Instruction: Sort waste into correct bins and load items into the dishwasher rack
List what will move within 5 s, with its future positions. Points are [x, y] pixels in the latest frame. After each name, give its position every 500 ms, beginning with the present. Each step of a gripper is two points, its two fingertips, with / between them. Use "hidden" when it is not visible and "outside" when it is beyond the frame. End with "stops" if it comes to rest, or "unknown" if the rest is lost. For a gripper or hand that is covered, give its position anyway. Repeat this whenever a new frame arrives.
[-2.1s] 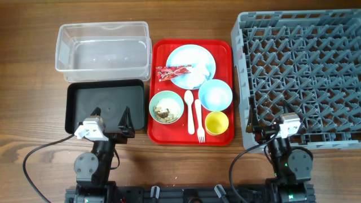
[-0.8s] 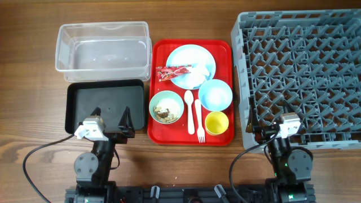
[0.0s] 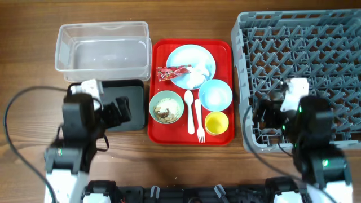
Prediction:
crumpled white napkin: [200, 70] [200, 70] [200, 70] [202, 70] hidden hidden [107, 48] [107, 48] [107, 48] [107, 48] hidden
crumpled white napkin: [195, 79] [195, 79] [195, 79] [195, 79] [173, 63] [135, 36] hidden [126, 67] [126, 67] hidden hidden
robot's left gripper: [99, 106]/[127, 100] [114, 70]/[141, 65] [177, 55]/[202, 61] [190, 71]/[206, 75] [188, 64]/[188, 64] [126, 32]/[129, 32] [143, 42]/[161, 44] [177, 63]/[192, 79] [178, 69]/[187, 80] [180, 68]/[180, 68] [118, 37]/[121, 37]
robot's right gripper: [255, 97]/[286, 98] [254, 93]/[285, 94] [265, 97]/[297, 104] stops

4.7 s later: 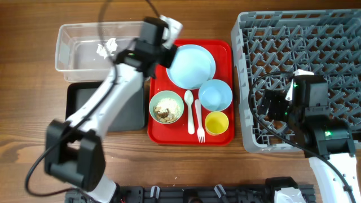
green bowl: [166, 107] [166, 107] [166, 107] [166, 107] [166, 107] [165, 108] [154, 103] [132, 96] [113, 99] [111, 92] [108, 85]
rice and food scraps: [166, 111] [166, 111] [166, 111] [166, 111] [166, 111] [165, 111] [154, 106] [129, 102] [106, 114] [105, 113] [104, 112]
robot's left gripper: [169, 47]/[169, 47] [107, 41]/[121, 38] [130, 56]/[158, 54] [170, 90]/[192, 90] [182, 111]/[192, 111] [181, 112]/[182, 112] [177, 103]/[177, 103] [143, 89]/[143, 89] [114, 92]/[114, 91] [107, 84]/[107, 83] [104, 78]/[104, 78]

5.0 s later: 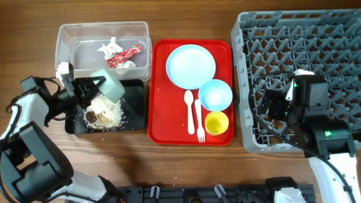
green bowl: [108, 85] [148, 90] [168, 102] [169, 101] stops
yellow cup: [217, 123] [217, 123] [217, 123] [217, 123] [217, 123] [199, 86] [192, 65] [200, 67] [203, 69] [220, 67] [244, 63]
robot's left gripper: [104, 78]/[104, 78] [158, 87]/[158, 87] [180, 104]/[182, 104] [183, 94]/[198, 98] [200, 118]/[215, 124] [199, 115]/[199, 115] [183, 68]/[183, 68] [198, 76]/[198, 76] [201, 77]/[201, 77] [199, 78]/[201, 74] [150, 79]/[159, 76]
robot's right gripper: [265, 96]/[298, 104] [265, 96]/[298, 104] [265, 96]/[298, 104] [265, 97]/[298, 105] [266, 97]/[298, 105] [266, 97]/[298, 106] [221, 92]/[243, 93] [205, 80]/[207, 73] [205, 77]/[206, 73] [204, 77]/[205, 74] [229, 75]/[242, 76]

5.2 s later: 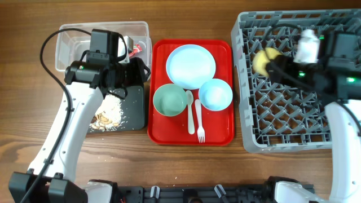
yellow cup: [267, 61] [346, 93] [345, 110] [345, 108] [346, 108] [346, 108] hidden hidden hidden [346, 108] [346, 108]
light blue bowl: [215, 95] [215, 95] [215, 95] [215, 95] [215, 95] [211, 97] hidden hidden hidden hidden [356, 51]
robot's left gripper: [139, 75]/[149, 72] [136, 75]/[147, 72] [135, 76]/[148, 72] [134, 78]/[148, 74] stops
robot's right gripper: [271, 68]/[289, 74] [354, 90]/outside [342, 98]/[357, 120] [290, 58]/[310, 69] [212, 82]/[233, 79] [214, 92]/[232, 90] [224, 96]/[224, 96] [243, 73]/[243, 73] outside outside outside

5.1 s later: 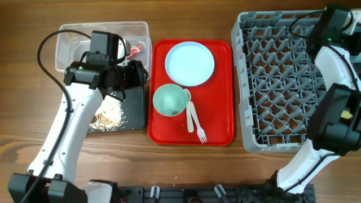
light blue bowl: [356, 51] [353, 48] [349, 47] [347, 46] [346, 46] stops
light blue plate: [190, 64] [190, 64] [190, 64] [190, 64] [190, 64] [190, 64] [215, 46] [257, 16] [278, 20] [295, 33] [305, 40]
robot's right gripper: outside [360, 39]/outside [341, 41]/[360, 40] [303, 31]/[332, 29] [203, 51]/[223, 48] [208, 71]/[217, 73] [213, 71]/[213, 71] [286, 3]/[286, 3] outside [331, 21]/[331, 21] [308, 23]/[335, 20]

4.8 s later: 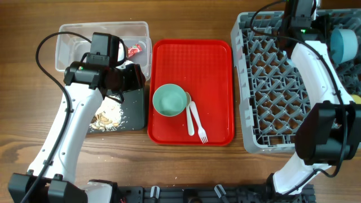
green bowl: [170, 100] [170, 100] [170, 100] [176, 93] [234, 55] [273, 35] [276, 38] [270, 45] [263, 51] [257, 56] [257, 56]
robot's left gripper: [127, 84]/[144, 79] [126, 85]/[142, 80] [91, 101]/[114, 84] [90, 101]/[113, 84] [89, 101]/[113, 84] [90, 101]/[113, 84] [89, 101]/[113, 84] [89, 101]/[113, 84] [94, 100]/[117, 83] [128, 97]/[153, 87] [101, 105]/[124, 87]
robot's right gripper: [316, 25]/[334, 23] [235, 36]/[259, 29] [182, 92]/[195, 89] [189, 100]/[189, 100] [266, 36]/[267, 36] [316, 31]/[317, 31] [283, 40]/[283, 40] [270, 63]/[274, 62] [269, 54]/[291, 56] [256, 69]/[280, 71] [202, 105]/[220, 101]

